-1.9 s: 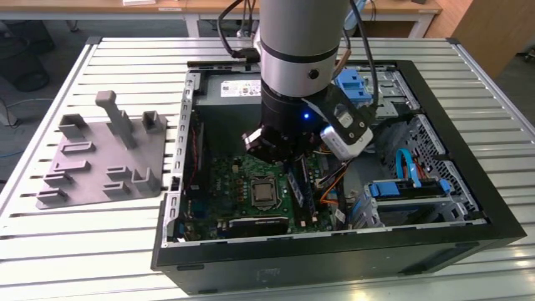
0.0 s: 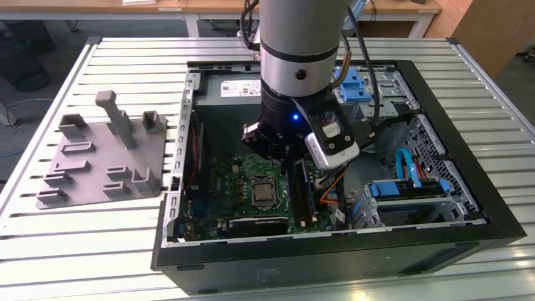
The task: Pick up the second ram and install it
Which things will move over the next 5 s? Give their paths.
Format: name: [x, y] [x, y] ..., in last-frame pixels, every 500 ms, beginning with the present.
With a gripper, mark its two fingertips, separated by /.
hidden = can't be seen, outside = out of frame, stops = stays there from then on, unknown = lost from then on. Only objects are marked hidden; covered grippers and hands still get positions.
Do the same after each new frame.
RAM stick: [290, 180] [290, 180] [289, 180] [289, 180] [289, 183] [289, 184] [289, 185] [288, 187] [288, 190] stops

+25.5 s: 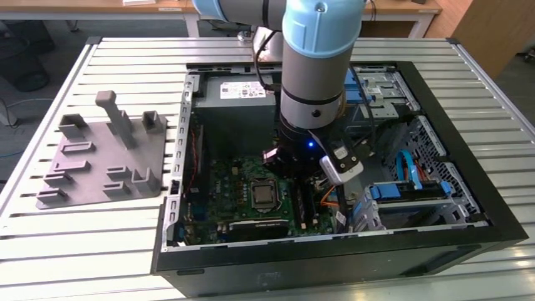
gripper: [299, 188]/[297, 188] [299, 188]/[297, 188] [299, 189]/[297, 189] [300, 190]/[297, 190] [300, 189]/[297, 190] [302, 188]/[296, 188] [304, 181]/[297, 181] [302, 173]/[302, 173] stops

